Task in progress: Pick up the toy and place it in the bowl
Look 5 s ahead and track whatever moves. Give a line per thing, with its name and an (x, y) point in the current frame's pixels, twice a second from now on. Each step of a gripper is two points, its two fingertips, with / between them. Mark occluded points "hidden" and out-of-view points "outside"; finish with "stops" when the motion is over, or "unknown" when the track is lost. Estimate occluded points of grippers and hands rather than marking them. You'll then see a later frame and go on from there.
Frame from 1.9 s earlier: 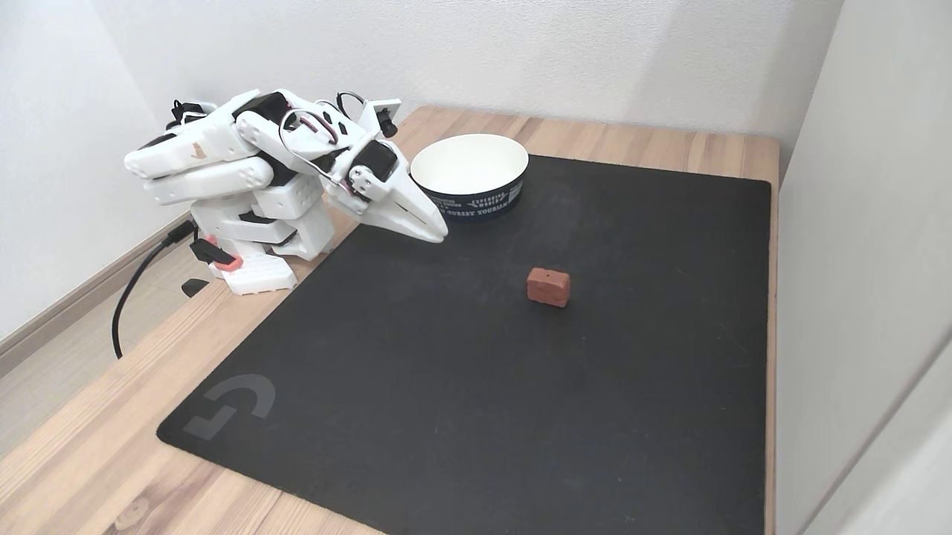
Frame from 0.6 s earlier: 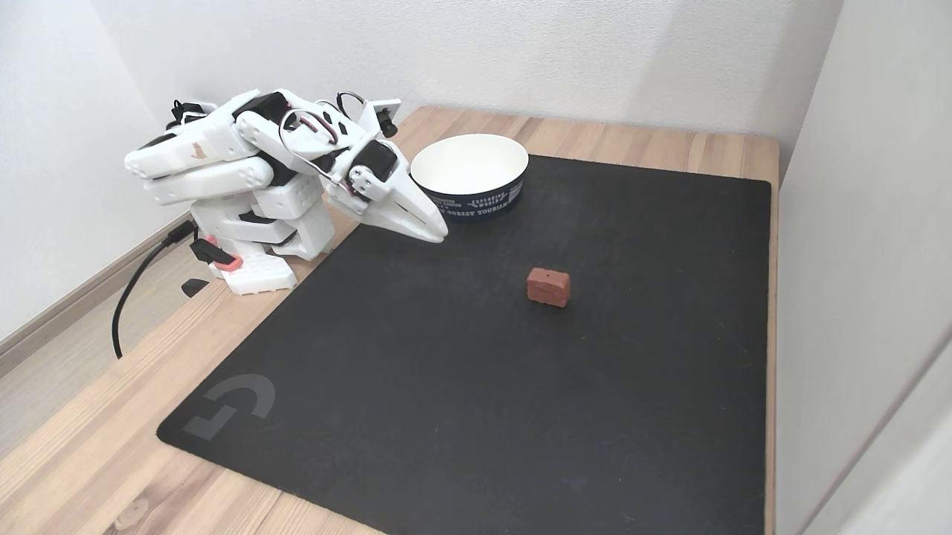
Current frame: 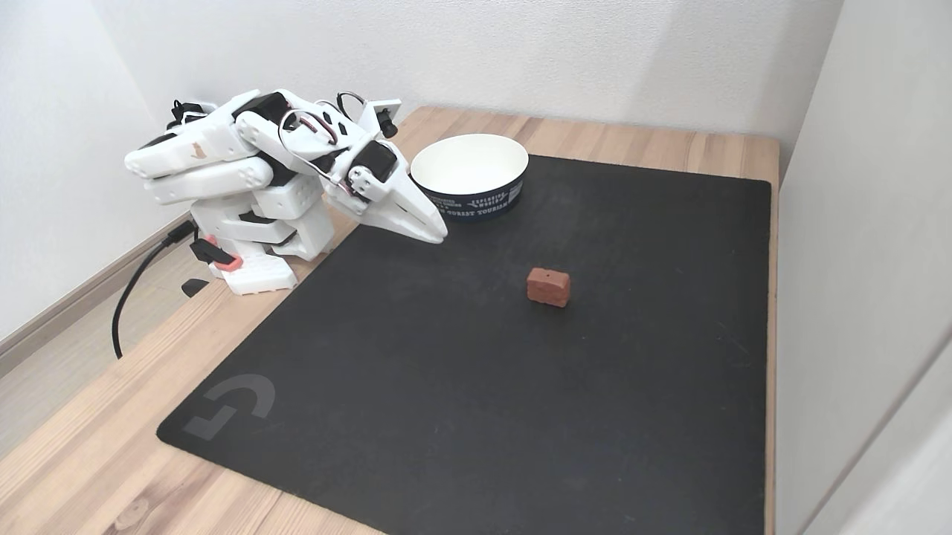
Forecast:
gripper: (442, 243)/(443, 243) (442, 243)/(443, 243) (442, 244)/(442, 244) (441, 244)/(441, 244) (441, 220)/(441, 219) (485, 201)/(485, 201) (541, 231)/(541, 231) (550, 241)/(551, 241) (546, 254)/(546, 254) stops

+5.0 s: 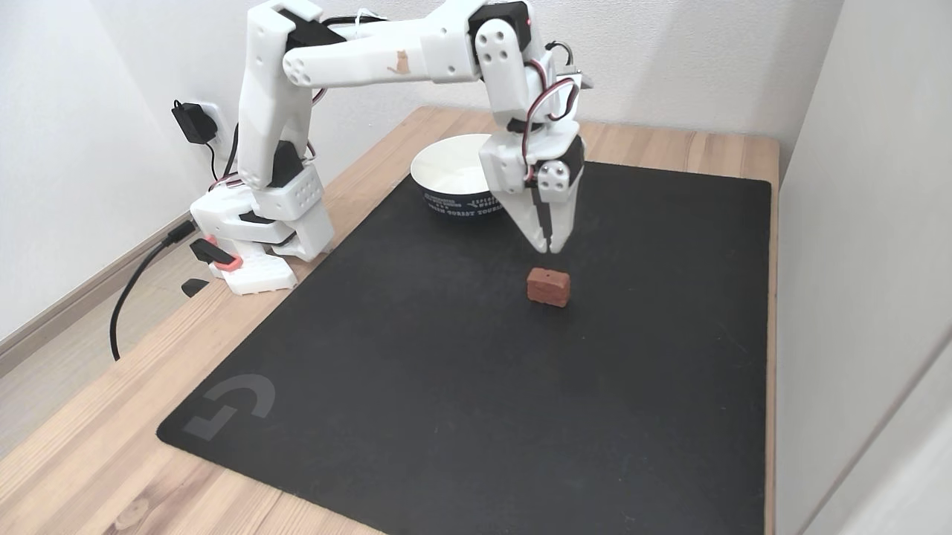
reddish-brown toy block: (549, 287) (549, 287) (549, 287) (549, 287) (549, 287) (549, 287) (549, 287) (549, 287) (546, 285) (533, 276) (566, 175)
gripper: (546, 253)/(547, 253) (551, 249)/(551, 249) (556, 248)/(556, 249) (537, 259)/(537, 260) (543, 261)/(536, 288) (554, 261)/(546, 291) (557, 250)/(552, 278) (546, 285)/(540, 313) (551, 291)/(545, 320) (530, 289)/(529, 293) (576, 178)/(576, 181)

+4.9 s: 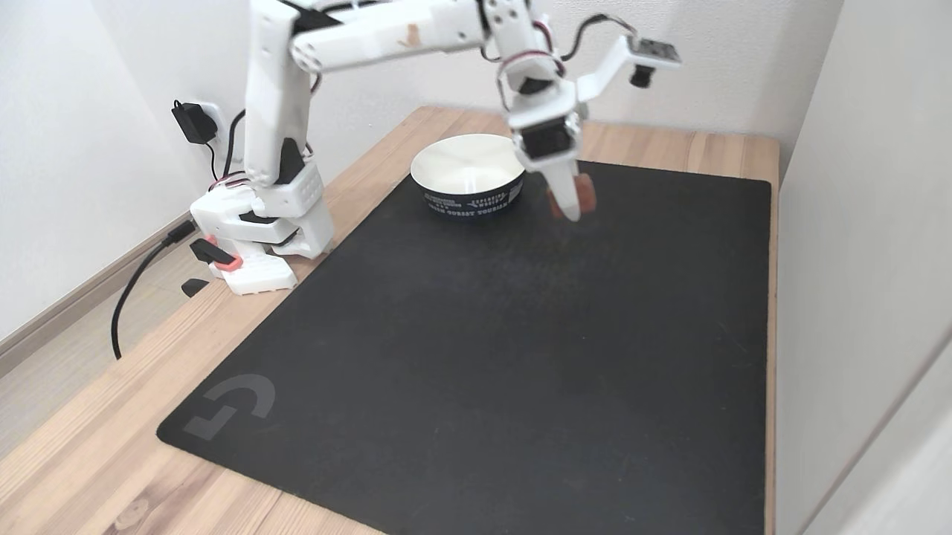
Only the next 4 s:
reddish-brown toy block: (571, 196) (546, 89) (512, 124) (478, 159) (463, 178) (476, 174) stops
gripper: (576, 206)/(576, 210) (554, 100)/(556, 102) (464, 127)/(466, 128) (449, 167)/(451, 169) (448, 176)/(455, 184) (484, 132)/(485, 132) (479, 165)/(479, 164) (461, 216)/(461, 216) (443, 242)/(443, 242)

